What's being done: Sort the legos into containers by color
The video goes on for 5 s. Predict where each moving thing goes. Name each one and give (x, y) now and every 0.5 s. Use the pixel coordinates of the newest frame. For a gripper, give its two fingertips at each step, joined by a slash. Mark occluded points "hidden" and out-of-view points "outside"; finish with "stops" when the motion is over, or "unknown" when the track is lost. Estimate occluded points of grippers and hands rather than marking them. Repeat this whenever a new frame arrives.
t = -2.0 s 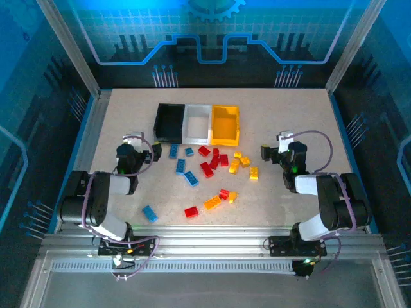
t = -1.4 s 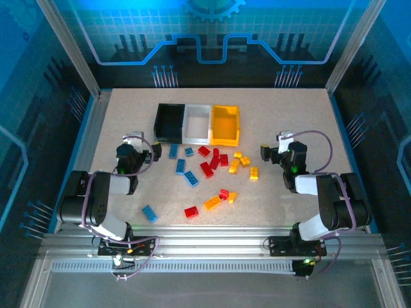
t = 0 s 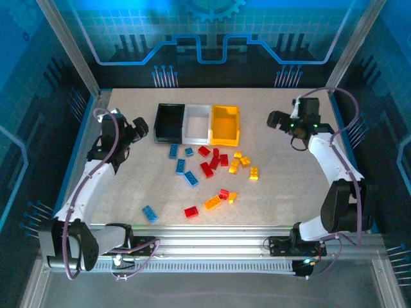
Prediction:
yellow lego brick: (254, 173) (254, 173) (254, 173) (254, 173) (254, 173) (254, 173) (255, 173) (261, 164) (249, 147) (231, 127) (224, 127)
robot's left gripper: (119, 134)/(140, 123) (145, 162)/(166, 154) (148, 167)/(169, 159) (147, 170)/(169, 162) (147, 166)/(169, 160) (148, 166)/(170, 159) (148, 166)/(170, 159) (148, 169)/(170, 162) (154, 167)/(175, 160) (154, 169)/(175, 161) (151, 169)/(172, 161)
robot's right gripper: (272, 119)/(293, 126) (249, 169)/(266, 171) (252, 177)/(265, 179) (249, 176)/(261, 176) (251, 176)/(260, 176) (251, 176)/(261, 176) (251, 175)/(261, 175) (256, 170)/(263, 170) (239, 133)/(245, 135) (223, 126)/(229, 127) (220, 122)/(229, 125)

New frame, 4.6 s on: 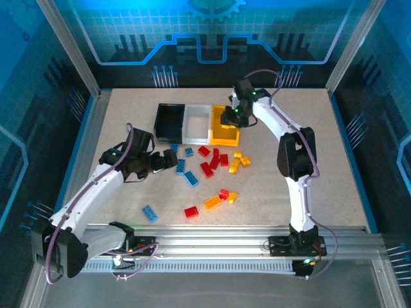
yellow lego brick: (227, 123) (223, 128) (220, 132) (220, 132) (220, 132) (220, 132) (220, 132) (220, 132) (220, 132) (222, 132) (225, 133)
yellow lego brick: (245, 162) (245, 162) (245, 162) (245, 162) (247, 162) (250, 163) (250, 158) (244, 145) (237, 132) (232, 123) (226, 122)
robot's left gripper: (153, 169)/(174, 161) (151, 169)/(172, 161) (156, 168)/(176, 159) (161, 168)/(181, 160) (161, 168)/(181, 160) (163, 168)/(183, 160) (165, 166)/(185, 158) (175, 163)/(193, 155) (177, 169)/(193, 160) (170, 173)/(185, 161) (169, 169)/(184, 157)
robot's right gripper: (223, 125)/(228, 126) (220, 122)/(229, 125) (241, 145)/(251, 145) (242, 159)/(254, 158) (242, 159)/(251, 159) (244, 163)/(255, 162) (249, 162)/(256, 162) (245, 138)/(252, 140) (239, 127)/(245, 130) (224, 123)/(233, 126) (226, 126)/(238, 128)

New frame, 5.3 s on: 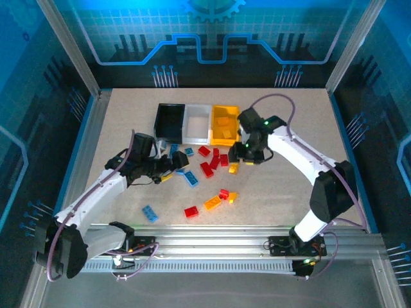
small yellow lego brick: (232, 197) (232, 197) (232, 197) (234, 197) (238, 194) (242, 174) (236, 142) (229, 128) stops
robot's left gripper: (172, 174)/(188, 164) (173, 178)/(189, 168) (172, 180)/(189, 170) (171, 182)/(187, 172) (171, 183)/(187, 172) (171, 185)/(186, 174) (175, 188)/(191, 178) (176, 188)/(195, 182) (190, 190)/(208, 194) (198, 194)/(214, 206) (200, 196)/(215, 210)
robot's right gripper: (233, 162)/(246, 163) (236, 192)/(249, 192) (230, 197)/(244, 196) (230, 198)/(242, 197) (234, 196)/(241, 195) (244, 177)/(251, 178) (230, 134)/(236, 136) (224, 126)/(235, 129) (243, 168)/(256, 171) (249, 180)/(262, 183) (257, 186)/(271, 191)

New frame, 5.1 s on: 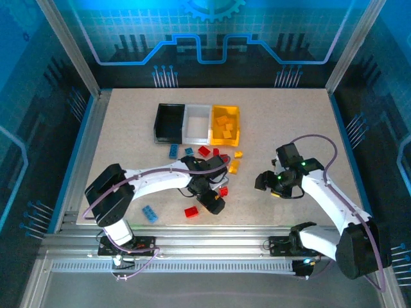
long yellow lego brick: (213, 203) (213, 203) (211, 202) (210, 201) (208, 200) (205, 198) (217, 150) (224, 128) (229, 129) (231, 132) (232, 133)
robot's left gripper: (202, 196)/(216, 210) (203, 197)/(216, 210) (208, 195)/(218, 206) (207, 195)/(217, 205) (207, 196)/(214, 202) (205, 194)/(210, 198) (217, 137)/(223, 137) (226, 128)/(232, 127) (222, 126)/(232, 125) (213, 133)/(230, 131) (190, 151)/(209, 150)
robot's right gripper: (258, 187)/(271, 192) (259, 190)/(272, 195) (259, 191)/(273, 197) (259, 191)/(272, 197) (257, 191)/(271, 197) (257, 188)/(270, 194) (258, 192)/(271, 198) (259, 194)/(272, 200) (258, 192)/(272, 198) (256, 187)/(269, 193) (245, 170)/(258, 174)

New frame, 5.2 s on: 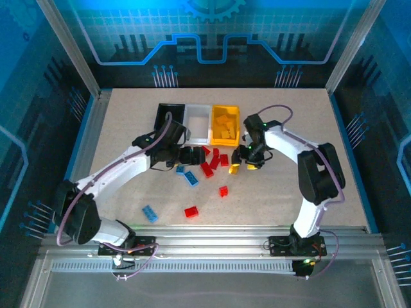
stepped yellow lego brick: (234, 166) (235, 166) (236, 167) (243, 171) (237, 151) (222, 132) (221, 129) (219, 126) stops
small red lego brick: (223, 191) (223, 191) (223, 191) (223, 191) (223, 191) (223, 191) (223, 191) (223, 191) (222, 191) (220, 190) (208, 157)
robot's left gripper: (183, 161)/(202, 159) (175, 167)/(194, 165) (175, 168)/(194, 165) (176, 168)/(195, 165) (179, 169)/(198, 166) (187, 186)/(207, 187) (201, 189)/(221, 195) (216, 187)/(231, 197) (221, 188)/(230, 195) (221, 189)/(225, 192) (204, 155)/(208, 155)
robot's right gripper: (235, 165)/(247, 168) (230, 163)/(241, 164) (231, 166)/(241, 166) (239, 172)/(246, 172) (228, 147)/(234, 148) (220, 125)/(230, 127) (235, 144)/(249, 147) (254, 177)/(268, 181) (262, 180)/(277, 186) (263, 183)/(278, 189) (260, 182)/(274, 188)

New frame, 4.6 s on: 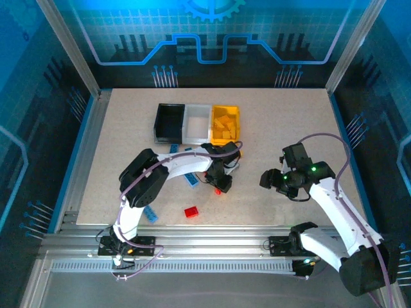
small red lego brick: (219, 189) (205, 149) (199, 121) (199, 124) (196, 132) (193, 133) stops
red lego brick: (191, 212) (191, 212) (191, 212) (191, 212) (191, 212) (191, 212) (191, 212) (191, 212) (191, 212) (191, 207) (196, 169)
robot's left gripper: (220, 187)/(224, 190) (199, 147)/(204, 146) (200, 117)/(204, 115) (199, 118)/(204, 117) (194, 123)/(205, 120) (194, 162)/(211, 165) (184, 198)/(198, 208) (187, 205)/(200, 216) (189, 208)/(199, 218) (189, 208)/(195, 213) (196, 168)/(203, 170)
robot's right gripper: (263, 184)/(277, 190) (259, 182)/(272, 188) (260, 187)/(273, 193) (261, 192)/(275, 198) (260, 189)/(274, 195) (258, 191)/(272, 196) (256, 192)/(270, 198) (256, 193)/(270, 199) (257, 195)/(271, 202) stops

